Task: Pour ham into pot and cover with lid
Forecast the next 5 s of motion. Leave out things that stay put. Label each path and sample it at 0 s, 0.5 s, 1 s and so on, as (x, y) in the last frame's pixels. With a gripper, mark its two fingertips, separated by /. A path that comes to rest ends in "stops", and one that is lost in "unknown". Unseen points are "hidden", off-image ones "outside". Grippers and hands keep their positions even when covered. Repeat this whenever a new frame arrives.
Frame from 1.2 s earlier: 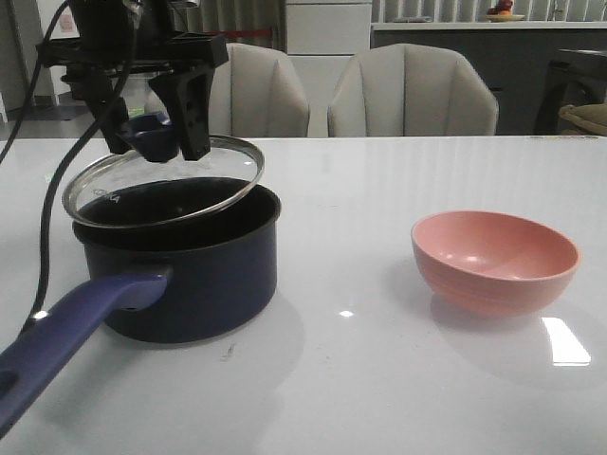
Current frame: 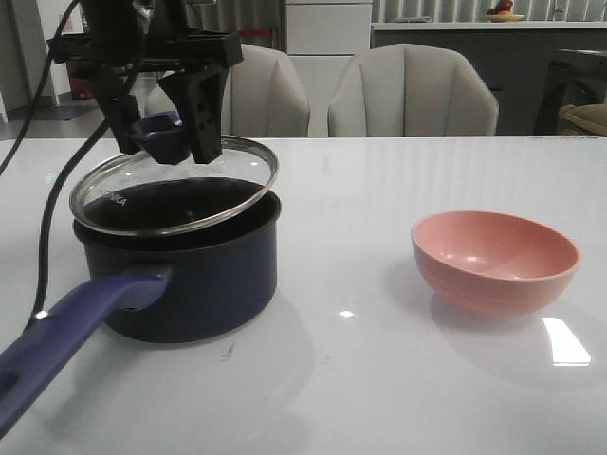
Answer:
glass lid with blue knob: (175, 182) (173, 186) (172, 191) (172, 195) (174, 199) (175, 203) stops
black robot gripper: (131, 152)/(208, 161) (131, 156)/(207, 166) (130, 160)/(207, 171) (132, 163)/(209, 175) (142, 163)/(222, 176) (153, 163)/(235, 177) (161, 163)/(245, 178) outside outside outside outside

